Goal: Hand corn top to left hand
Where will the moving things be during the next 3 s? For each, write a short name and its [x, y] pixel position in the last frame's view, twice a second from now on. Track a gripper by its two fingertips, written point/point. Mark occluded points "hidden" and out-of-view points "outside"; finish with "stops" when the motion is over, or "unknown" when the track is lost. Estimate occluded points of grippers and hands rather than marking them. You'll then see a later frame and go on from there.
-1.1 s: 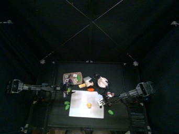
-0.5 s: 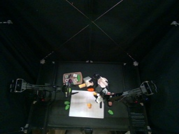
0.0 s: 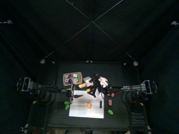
robot's left gripper: [83, 90]/[82, 97] [85, 88]/[85, 95] [86, 87]/[87, 93] stops

